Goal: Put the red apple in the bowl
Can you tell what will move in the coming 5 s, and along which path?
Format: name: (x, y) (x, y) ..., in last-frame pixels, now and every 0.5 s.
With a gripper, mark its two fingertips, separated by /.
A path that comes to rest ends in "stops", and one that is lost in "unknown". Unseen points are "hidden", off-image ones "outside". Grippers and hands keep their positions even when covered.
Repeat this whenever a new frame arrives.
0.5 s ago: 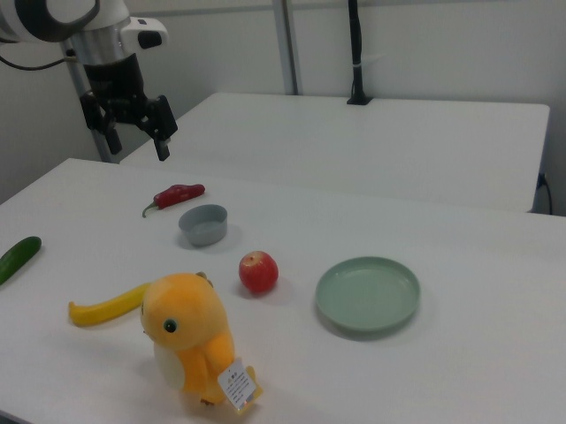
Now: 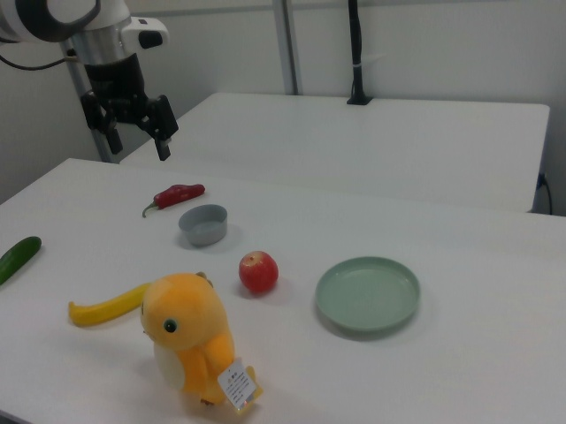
gripper: (165, 158)/(122, 152) (165, 158)/(122, 152) (165, 158)/(122, 152) (166, 160)/(123, 154) (186, 159)/(143, 152) (244, 169)/(199, 167) (271, 212)/(228, 209) (280, 249)/(239, 245) (278, 258)/(239, 255) (275, 267)/(238, 265) (276, 271)/(244, 272)

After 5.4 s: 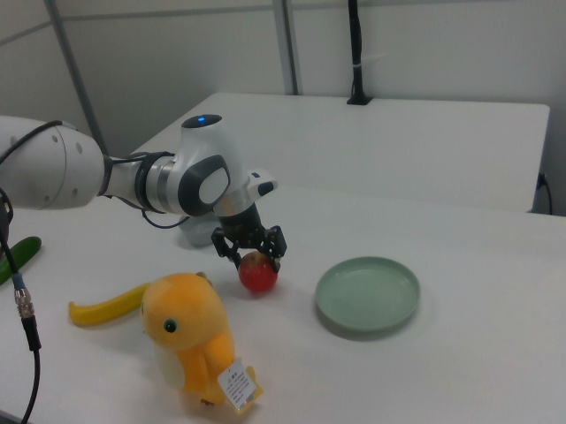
red apple: (258, 272) (250, 232) (236, 214) (221, 198) (206, 182) (204, 192) (203, 206) (202, 215) (202, 220) stops
gripper: (277, 270)/(244, 270) (272, 231)/(238, 232) (234, 178)/(197, 177) (207, 172)/(174, 169) (220, 180)/(192, 175) (225, 200)/(198, 195) (220, 210)/(193, 206) (220, 208)/(192, 204) (221, 206)/(190, 201) (222, 191)/(191, 186) (195, 162)/(161, 155)

